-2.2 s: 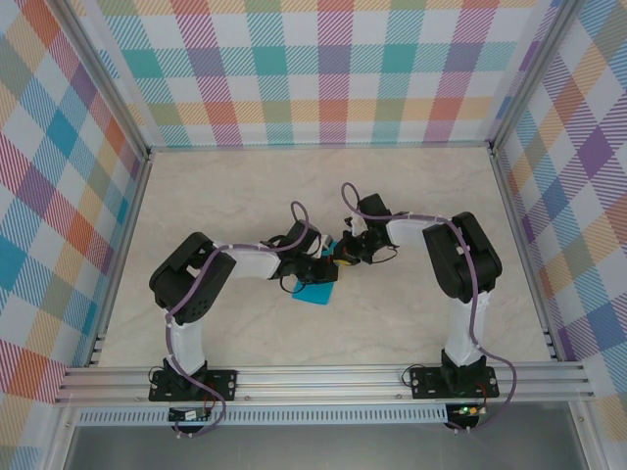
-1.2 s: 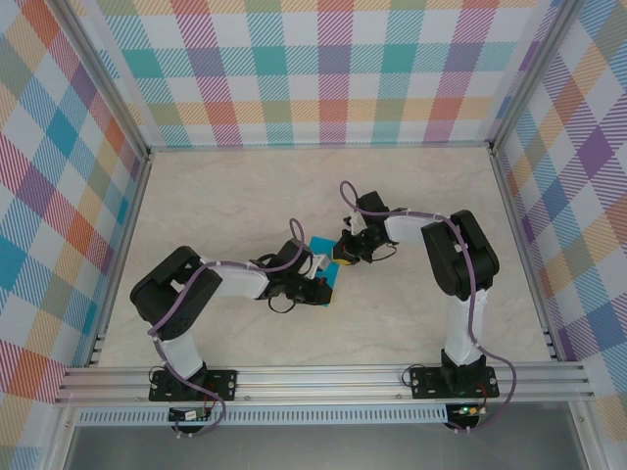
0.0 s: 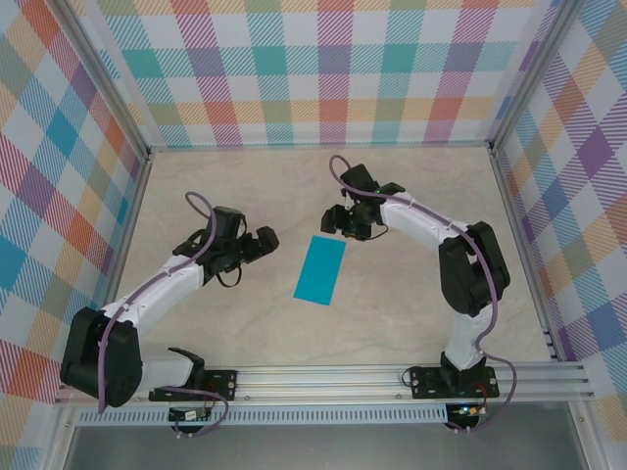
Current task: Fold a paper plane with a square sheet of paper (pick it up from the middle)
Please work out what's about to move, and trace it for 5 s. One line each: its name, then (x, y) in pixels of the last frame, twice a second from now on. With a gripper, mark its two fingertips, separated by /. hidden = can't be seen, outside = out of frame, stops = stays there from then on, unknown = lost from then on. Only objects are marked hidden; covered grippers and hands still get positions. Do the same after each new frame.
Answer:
robot's left gripper: (243, 255)/(272, 241) (225, 265)/(248, 243) (221, 267)/(243, 244) (221, 269)/(242, 245) (222, 271)/(243, 247) (219, 273)/(240, 248) (225, 269)/(244, 244) (238, 263)/(255, 239) (248, 262)/(264, 240) (254, 264)/(270, 242) (253, 264)/(269, 243)
robot's right gripper: (326, 230)/(344, 235) (318, 245)/(342, 246) (299, 279)/(324, 276) (297, 289)/(324, 284) (298, 288)/(324, 283) (300, 288)/(320, 284) (305, 287)/(322, 285) (306, 285)/(322, 285) (306, 284)/(322, 285) (307, 283)/(323, 284) (310, 278)/(332, 274)

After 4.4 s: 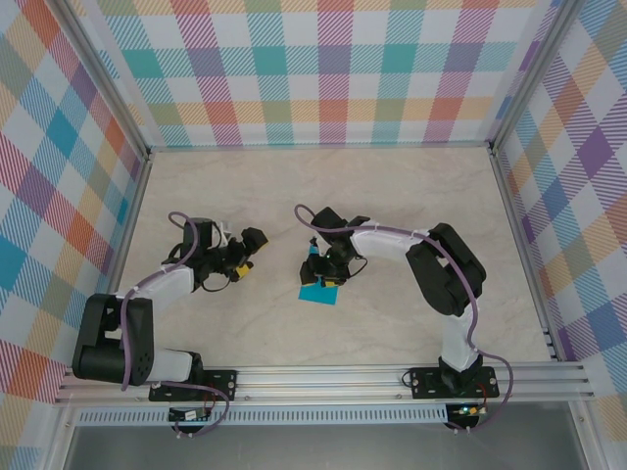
robot's left gripper: (253, 263)/(269, 242) (254, 265)/(270, 243) (253, 266)/(269, 245) (253, 267)/(269, 245) (254, 267)/(271, 246) (258, 268)/(275, 247) (263, 267)/(279, 247) (280, 267)/(288, 258) (312, 284)/(313, 283) stops
robot's right gripper: (306, 283)/(323, 284) (311, 280)/(332, 277) (301, 288)/(330, 278) (308, 292)/(334, 282) (312, 286)/(334, 282) (312, 283)/(334, 283) (313, 283)/(335, 282) (317, 281)/(334, 282) (317, 280)/(334, 282) (318, 273)/(335, 276) (323, 258)/(335, 261)

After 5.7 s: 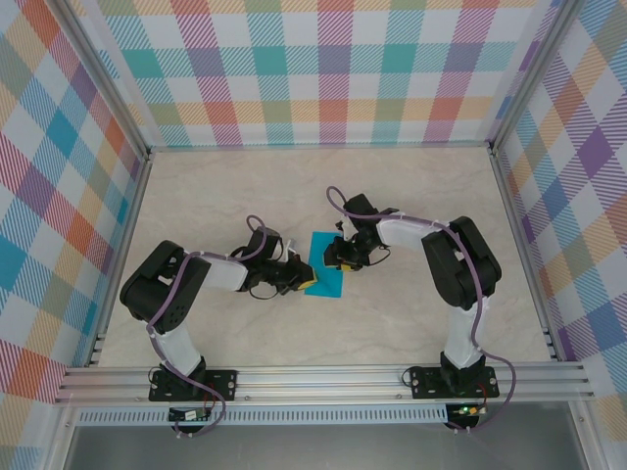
robot's left gripper: (316, 280)/(317, 280) (323, 267)/(325, 265) (325, 267)/(326, 265) (325, 267)/(326, 265) (325, 266)/(326, 265) (331, 260)/(332, 259) (333, 262)/(333, 262) stops
robot's right gripper: (326, 266)/(337, 268) (327, 266)/(337, 268) (333, 254)/(346, 258) (331, 266)/(338, 268) (334, 265)/(335, 266) (336, 266)/(337, 266) (336, 266)/(340, 267) (334, 268)/(340, 269) (338, 269)/(339, 269) stops

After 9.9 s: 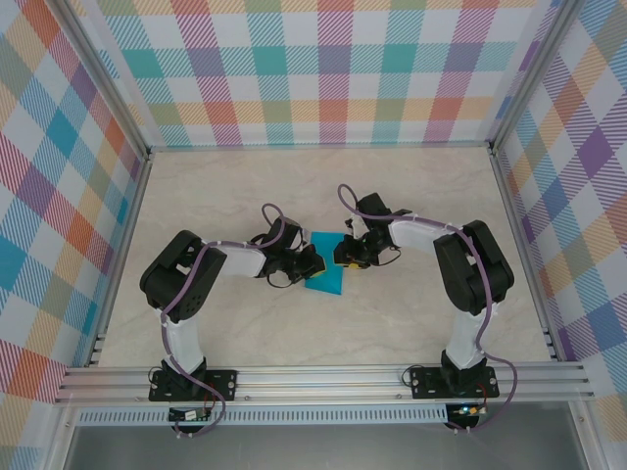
robot's right gripper: (336, 263)/(344, 265) (339, 264)/(342, 265) (328, 287)/(330, 287) (328, 291)/(330, 291) (328, 290)/(329, 290) (329, 289)/(330, 289) (329, 291)/(330, 291) (335, 292)/(335, 292) stops

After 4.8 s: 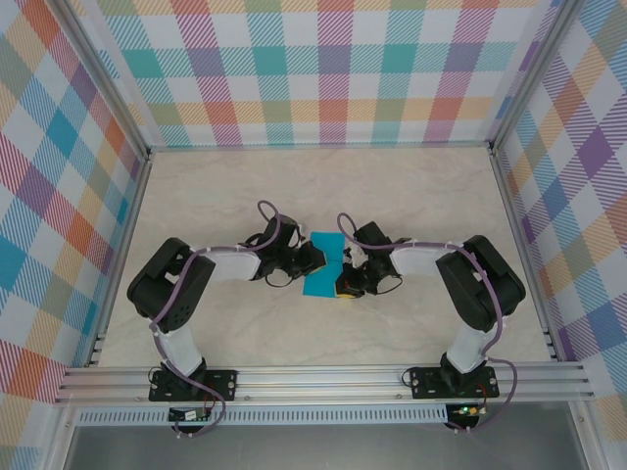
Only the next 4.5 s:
robot's left gripper: (325, 265)/(327, 264) (334, 279)/(335, 278) (333, 282)/(333, 282) (333, 282)/(333, 282) (332, 281)/(332, 281) (332, 281)/(332, 281) (326, 276)/(326, 276) (308, 260)/(308, 260) (319, 255)/(319, 255) (320, 268)/(320, 268)

